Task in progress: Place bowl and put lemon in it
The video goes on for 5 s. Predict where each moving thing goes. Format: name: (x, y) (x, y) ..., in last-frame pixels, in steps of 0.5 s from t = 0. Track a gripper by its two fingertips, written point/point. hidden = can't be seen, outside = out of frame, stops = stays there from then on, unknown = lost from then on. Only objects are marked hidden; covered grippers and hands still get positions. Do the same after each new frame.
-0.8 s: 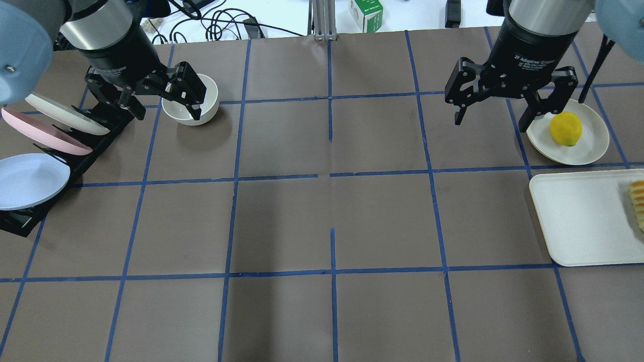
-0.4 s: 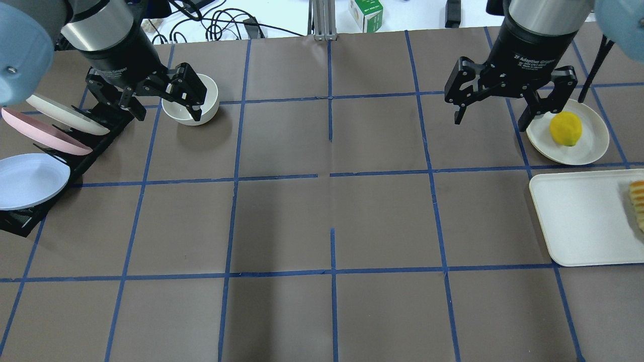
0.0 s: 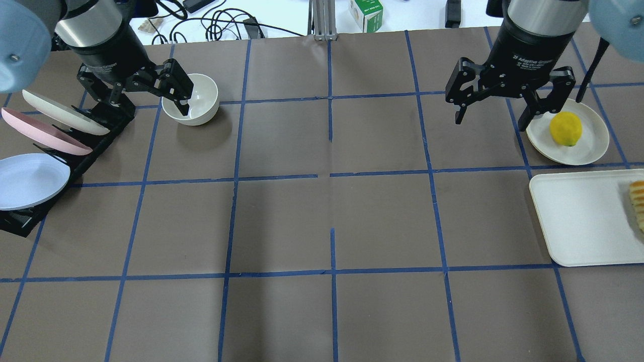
white bowl: (190, 100) (190, 100) (190, 100) (190, 100) (191, 100) (194, 102) (220, 100) (277, 127) (325, 158) (330, 164) (329, 164)
yellow lemon: (565, 129) (565, 129) (565, 129) (565, 129) (565, 129) (565, 129) (568, 129) (565, 115) (539, 99) (473, 98) (420, 109)
robot's left gripper: (137, 113)/(185, 111) (132, 106)/(171, 104) (139, 108)/(173, 105) (151, 110)/(181, 107) (166, 112)/(180, 111) (171, 109)/(171, 109) (212, 106)/(212, 106) (280, 143)/(280, 143) (302, 168)/(302, 168) (296, 161)/(305, 160) (237, 124)/(275, 120)
robot's right gripper: (459, 121)/(517, 128) (491, 108)/(543, 112) (532, 105)/(577, 103) (554, 113)/(593, 107) (553, 121)/(589, 115) (549, 126)/(582, 121) (557, 128)/(580, 125) (560, 109)/(587, 106) (514, 97)/(544, 95) (459, 98)/(489, 98) (405, 109)/(434, 110)

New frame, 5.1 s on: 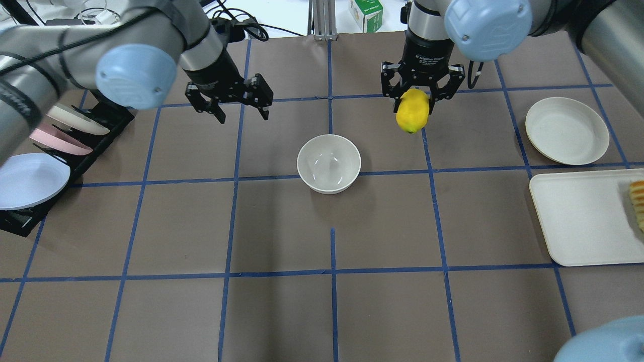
yellow lemon: (413, 111) (366, 126) (341, 145) (332, 159) (331, 164) (329, 168) stops
robot's left gripper: (226, 121)/(265, 117) (155, 112)/(203, 111) (157, 112)/(205, 109) (155, 112)/(204, 109) (155, 113)/(204, 110) (155, 113)/(204, 110) (149, 111)/(198, 109) (147, 112)/(196, 109) (147, 112)/(196, 109) (145, 111)/(195, 108) (145, 106)/(195, 103)
robot's right gripper: (398, 110)/(428, 112) (352, 126)/(379, 128) (328, 145)/(354, 147) (321, 157)/(345, 160) (320, 162)/(343, 165) (320, 168)/(344, 170) (313, 169)/(342, 172) (312, 151)/(349, 155) (371, 116)/(415, 120) (442, 111)/(493, 114) (453, 120)/(508, 123)

